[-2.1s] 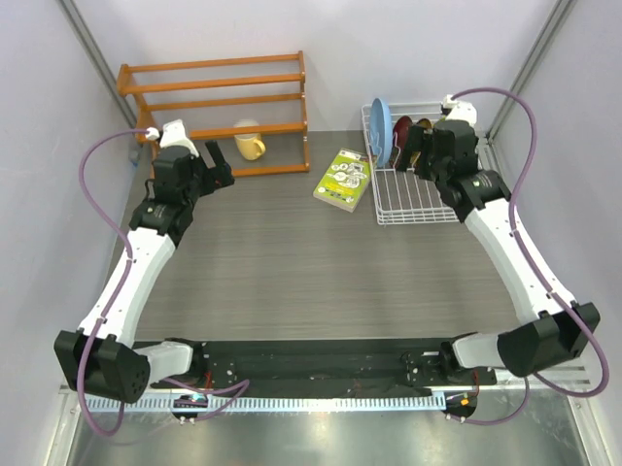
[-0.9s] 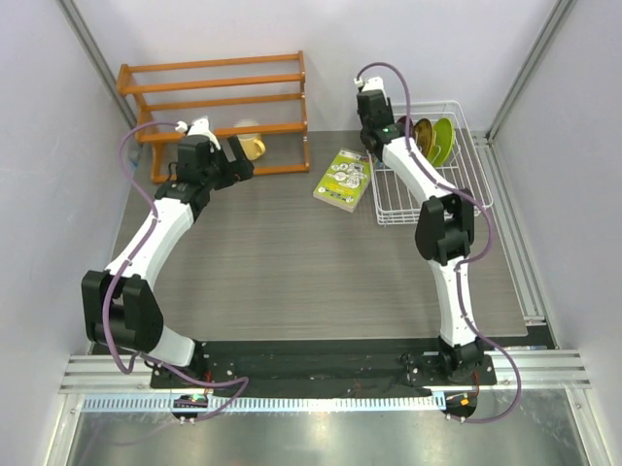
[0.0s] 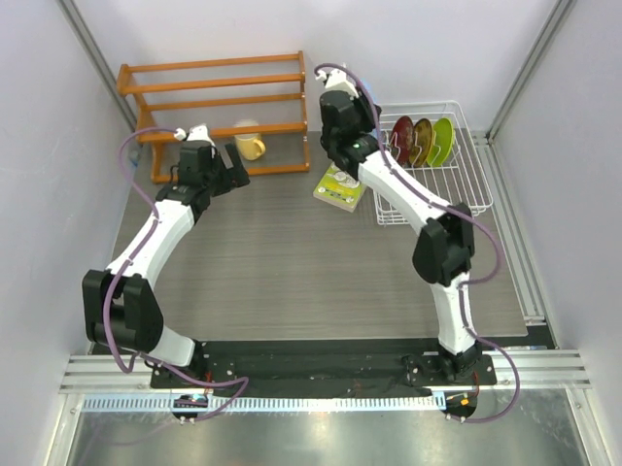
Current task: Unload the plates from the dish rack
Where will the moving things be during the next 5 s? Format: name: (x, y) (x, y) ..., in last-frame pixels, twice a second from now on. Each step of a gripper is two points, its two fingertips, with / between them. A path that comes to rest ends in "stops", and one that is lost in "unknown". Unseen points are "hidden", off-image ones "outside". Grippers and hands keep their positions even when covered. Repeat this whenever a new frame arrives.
light blue plate: (363, 113) (319, 155) (296, 209) (284, 211) (273, 214) (261, 236) (257, 246) stops
robot's left gripper: (216, 184)/(247, 174) (229, 200)/(255, 187) (236, 213)/(258, 200) (246, 209)/(253, 204) (245, 213)/(246, 213) (230, 241)/(230, 240) (214, 251)/(231, 242) (208, 240)/(227, 230) (210, 236)/(229, 225) stops
robot's right gripper: (373, 109)/(377, 108) (344, 155)/(349, 154) (321, 202)/(325, 202) (306, 203)/(310, 204) (302, 197)/(325, 202) (375, 139)/(408, 146) (395, 143)/(425, 146) (396, 129)/(418, 129) (412, 132)/(413, 132) stops

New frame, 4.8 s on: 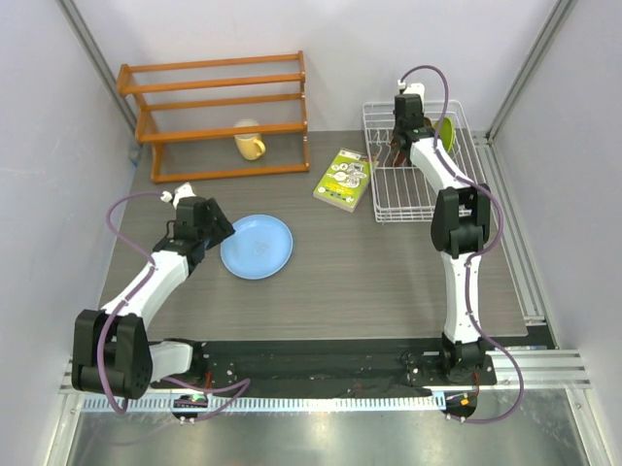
red floral plate: (404, 140) (393, 132) hidden (352, 173) (318, 198) (297, 211) (291, 216) (266, 233) (260, 248) stops
robot's left gripper: (211, 236)/(230, 225) (210, 229)/(232, 216) (214, 217)/(241, 202) (234, 216)/(257, 203) (249, 222)/(266, 209) (268, 215)/(277, 207) (271, 208)/(272, 207) (236, 226)/(237, 225) (236, 243)/(237, 243) (231, 248)/(243, 240) (219, 235)/(242, 219)
robot's right gripper: (410, 134)/(411, 134) (412, 125)/(414, 125) (413, 120)/(415, 120) (369, 175)/(370, 175) (339, 198)/(341, 198) (309, 205)/(311, 205) (303, 206)/(317, 209) (321, 192)/(342, 197) (342, 191)/(363, 198) (357, 191)/(380, 196) (402, 139)/(429, 143)

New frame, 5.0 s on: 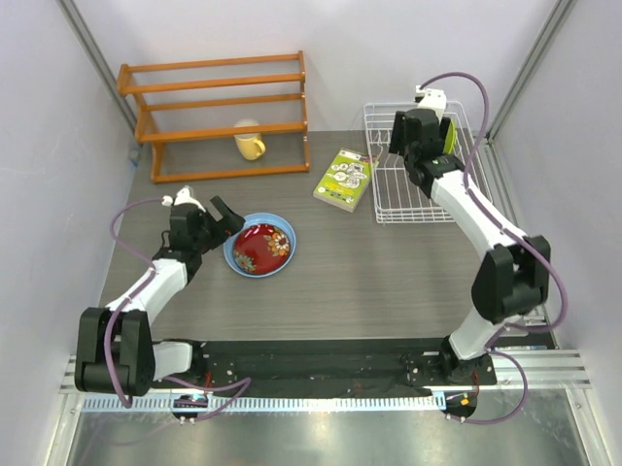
yellow patterned plate with brown rim: hidden (421, 142) (421, 142) (422, 140) hidden (369, 157) (325, 196) (289, 213) (282, 217) (263, 239) (262, 246)
robot's left gripper: (219, 235)/(242, 219) (217, 219)/(242, 205) (217, 220)/(242, 206) (217, 220)/(242, 206) (217, 220)/(242, 206) (228, 218)/(252, 206) (251, 218)/(271, 207) (259, 218)/(275, 208) (266, 206)/(267, 205) (249, 230)/(250, 229) (247, 237)/(248, 236)
robot's right gripper: (402, 139)/(429, 143) (422, 137)/(445, 138) (422, 134)/(437, 134) (431, 134)/(433, 134) (438, 125)/(440, 125) (407, 134)/(409, 134) (341, 201)/(343, 201) (302, 206)/(304, 207) (298, 210)/(301, 211) (304, 210)/(322, 215) (317, 205)/(335, 210)

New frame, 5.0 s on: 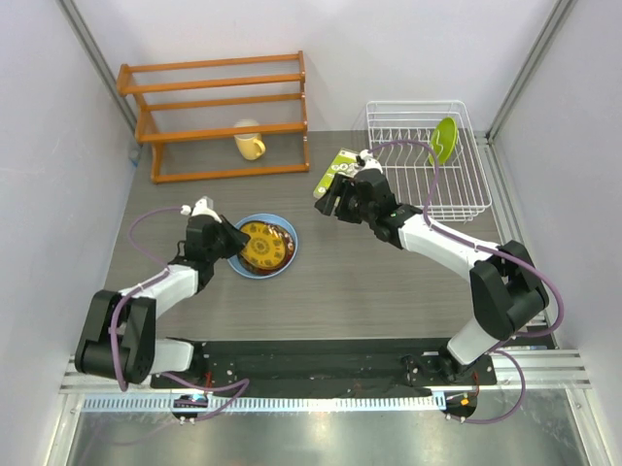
lime green plate: (443, 142) (443, 142) (443, 142) hidden (443, 142) (443, 142) hidden hidden (357, 157) (300, 194) (290, 203)
robot's left gripper: (247, 237)/(248, 236) (244, 242)/(258, 234) (225, 232)/(250, 220) (230, 213)/(257, 203) (231, 209)/(258, 202) (232, 211)/(259, 203) (232, 212)/(259, 204) (234, 212)/(261, 204) (247, 215)/(269, 206) (255, 226)/(274, 216) (258, 221)/(271, 213)
robot's right gripper: (317, 205)/(335, 210) (323, 210)/(342, 213) (387, 161)/(416, 167) (441, 140)/(469, 147) (452, 135)/(470, 138) (454, 139)/(455, 140) (451, 129)/(452, 129) (459, 112)/(461, 113) (368, 178)/(369, 178) (323, 194)/(324, 194) (314, 199)/(315, 200)

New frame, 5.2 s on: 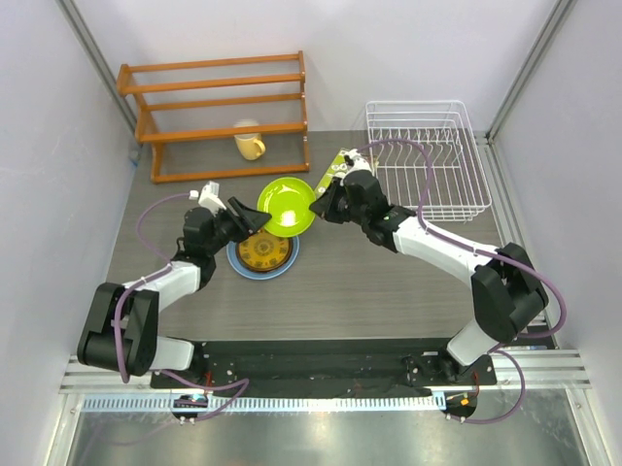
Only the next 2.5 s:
lime green plate: (287, 207) (285, 218) (274, 229) (269, 237) (265, 244) (264, 245)
robot's left gripper: (260, 219)/(269, 214) (266, 210)/(266, 210) (253, 223)/(254, 222) (240, 237)/(240, 237) (229, 244)/(246, 235) (198, 219)/(228, 205)
robot's right gripper: (312, 207)/(313, 208) (311, 218)/(313, 218) (309, 217)/(323, 220) (315, 217)/(329, 220) (320, 218)/(334, 221) (370, 205)/(405, 208)

